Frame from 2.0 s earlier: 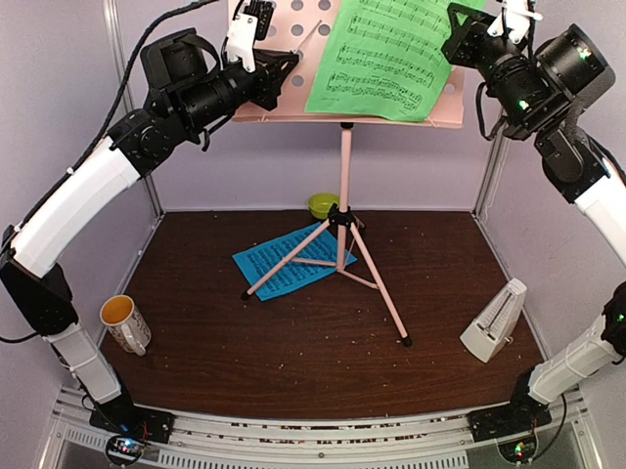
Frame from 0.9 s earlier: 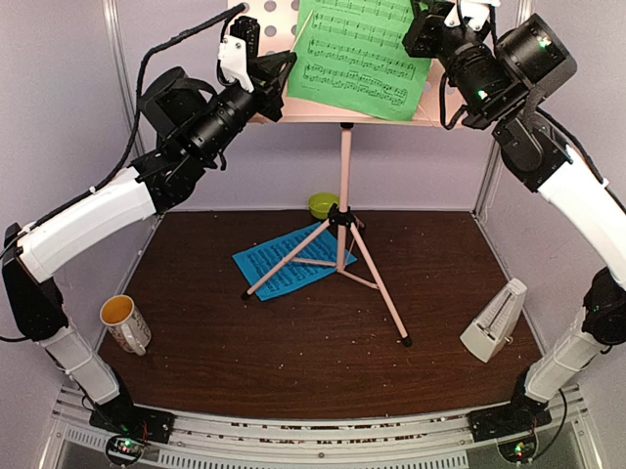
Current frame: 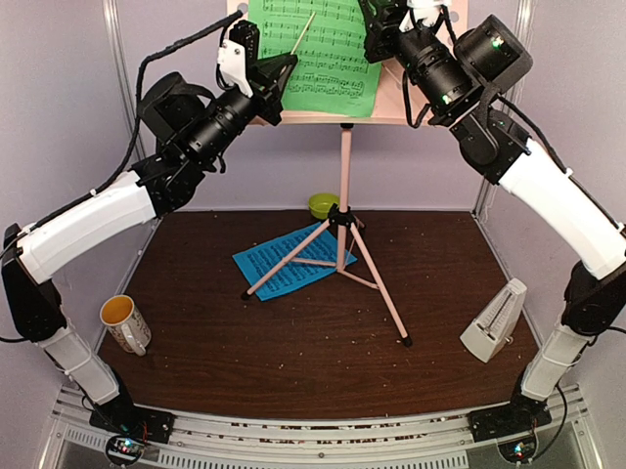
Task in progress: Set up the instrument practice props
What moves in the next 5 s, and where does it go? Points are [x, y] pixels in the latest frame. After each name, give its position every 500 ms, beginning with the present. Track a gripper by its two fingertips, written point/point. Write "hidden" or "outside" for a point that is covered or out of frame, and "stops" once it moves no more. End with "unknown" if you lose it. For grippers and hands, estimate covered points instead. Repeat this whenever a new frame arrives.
green sheet music: [316, 45] [314, 47] [311, 48] [304, 47] [296, 48] [292, 49] stops
left gripper: [295, 55]/[297, 59] [295, 55]/[297, 59] [295, 55]/[297, 59] [293, 55]/[297, 59] [288, 55]/[297, 61] [267, 55]/[285, 63] [199, 94]/[223, 96] [188, 153]/[204, 155] [209, 210]/[216, 214] [214, 230]/[220, 234] [214, 227]/[220, 231]
right gripper: [360, 0]/[367, 0] [354, 4]/[365, 2] [350, 4]/[366, 2] [345, 3]/[369, 0] [333, 6]/[367, 0] [336, 8]/[382, 2] [378, 19]/[428, 13] [393, 95]/[441, 84] [376, 204]/[412, 197] [325, 278]/[345, 274] [278, 316]/[287, 309]

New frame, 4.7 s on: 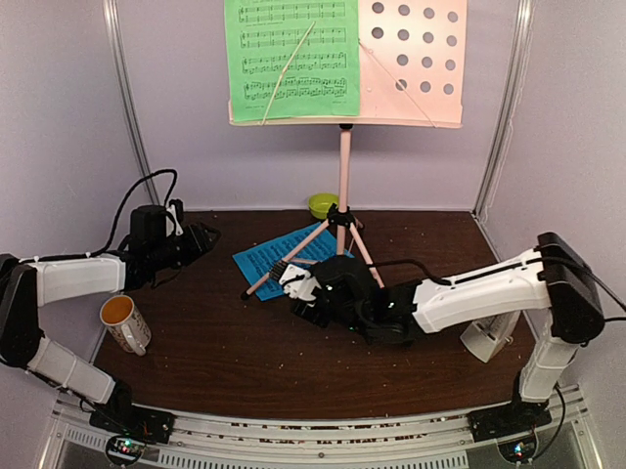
blue sheet music: [293, 261] [293, 261] [293, 261] [293, 261] [293, 261] [293, 261] [293, 261] [293, 261] [297, 264] [311, 278] [324, 299]
left gripper: [214, 230]/[220, 234] [213, 225]/[219, 229] [212, 222]/[218, 225] [224, 231]/[229, 234] [247, 291]/[248, 297] [265, 304]/[266, 314] [273, 294]/[277, 303] [277, 286]/[281, 293] [279, 288]/[281, 292] [283, 295]/[285, 298] [281, 300]/[282, 303]
right gripper: [291, 305]/[303, 299] [266, 326]/[273, 318] [256, 326]/[262, 319] [269, 320]/[277, 312] [308, 315]/[318, 308] [348, 281]/[360, 276] [358, 283]/[370, 276] [361, 279]/[375, 273] [365, 278]/[377, 271] [364, 276]/[379, 268] [352, 280]/[375, 270]

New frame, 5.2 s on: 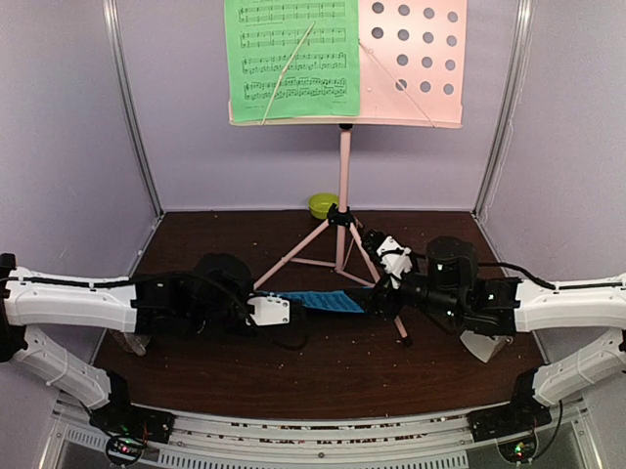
blue sheet music: [313, 301] [306, 318] [296, 341] [278, 344] [270, 344] [281, 335] [276, 281] [290, 284] [305, 290] [318, 290] [335, 267]
left gripper: [271, 294]/[272, 298] [262, 280]/[263, 283] [264, 283]/[263, 287] [254, 279]/[254, 282] [245, 271]/[245, 276] [245, 261]/[245, 266] [237, 251]/[226, 260] [222, 237]/[225, 272] [206, 223]/[225, 284] [216, 224]/[241, 288] [256, 236]/[282, 282]
right gripper: [344, 291]/[369, 277] [345, 273]/[376, 243] [342, 269]/[349, 241] [344, 260]/[332, 241] [326, 268]/[323, 252] [333, 260]/[338, 255] [342, 264]/[347, 259] [348, 257]/[352, 252] [354, 249]/[358, 245] [357, 249]/[361, 245] [374, 229]/[378, 225]

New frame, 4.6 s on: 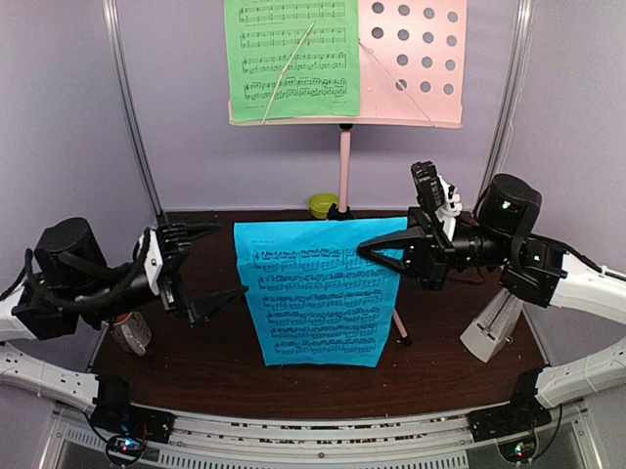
blue sheet music: [321, 290] [340, 258] [349, 209] [322, 125] [289, 102] [295, 94] [316, 100] [317, 80] [306, 59] [295, 58] [292, 60]
left gripper: [221, 226]/[247, 288] [269, 239]/[295, 280] [294, 202]/[303, 212] [270, 121]/[274, 124] [247, 68]/[250, 72] [245, 66]/[248, 70] [263, 74]/[266, 78] [266, 48]/[269, 52] [256, 25]/[258, 29] [243, 22]/[246, 26] [239, 21]/[242, 25]
right gripper: [358, 250]/[362, 246] [379, 221]/[383, 217] [398, 177]/[402, 174] [414, 103]/[422, 99] [392, 85]/[424, 75] [393, 132]/[432, 102] [377, 90]/[415, 78] [379, 50]/[410, 41] [382, 29]/[410, 22] [370, 55]/[393, 47] [366, 62]/[380, 57]

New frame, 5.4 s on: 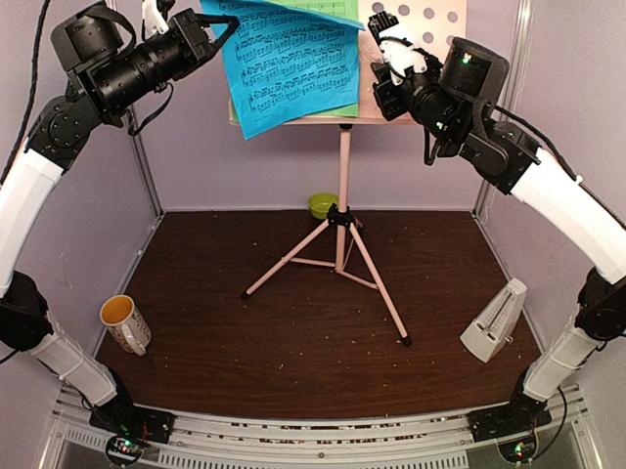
blue sheet music: [290, 59] [285, 53] [289, 47] [319, 47] [352, 49] [372, 51] [385, 53] [392, 53] [393, 53] [393, 54] [393, 60]
left gripper: [236, 19]/[239, 22] [231, 15]/[234, 18] [234, 11]/[237, 15] [270, 12]/[273, 15] [302, 10]/[305, 14] [323, 14]/[325, 18] [338, 16]/[341, 20] [344, 17]/[347, 21] [348, 18]/[351, 22] [346, 15]/[349, 18] [343, 11]/[346, 16]
right gripper: [371, 64]/[379, 62] [380, 62]/[387, 60] [382, 61]/[388, 59] [381, 61]/[387, 59] [380, 60]/[386, 58] [379, 60]/[385, 58] [379, 60]/[384, 58] [379, 60]/[384, 58] [379, 60]/[384, 58] [381, 60]/[387, 58] [386, 60]/[392, 58]

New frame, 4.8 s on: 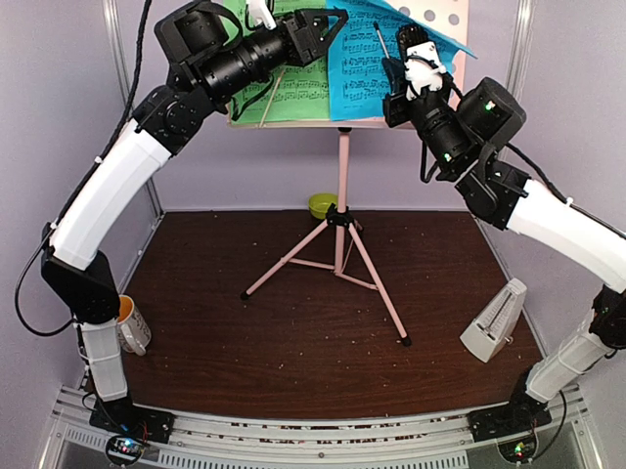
blue sheet music: [392, 56] [395, 61] [396, 60] [395, 59] [395, 58] [396, 58] [395, 58] [404, 58] [410, 58] [408, 58] [403, 62]
left gripper: [344, 12]/[347, 16] [343, 14]/[346, 19] [333, 17]/[336, 22] [321, 19]/[324, 25] [311, 26]/[314, 32] [303, 29]/[306, 35] [283, 28]/[285, 34] [268, 36]/[271, 41] [263, 40]/[266, 45] [260, 39]/[263, 45] [257, 37]/[260, 43]
right gripper: [382, 60]/[388, 58] [388, 60]/[394, 58] [402, 49]/[408, 49] [417, 36]/[425, 37] [439, 20]/[446, 23] [436, 37]/[443, 38] [431, 47]/[439, 48] [438, 49]/[446, 50] [447, 49]/[455, 49] [451, 45]/[461, 45] [448, 27]/[464, 31]

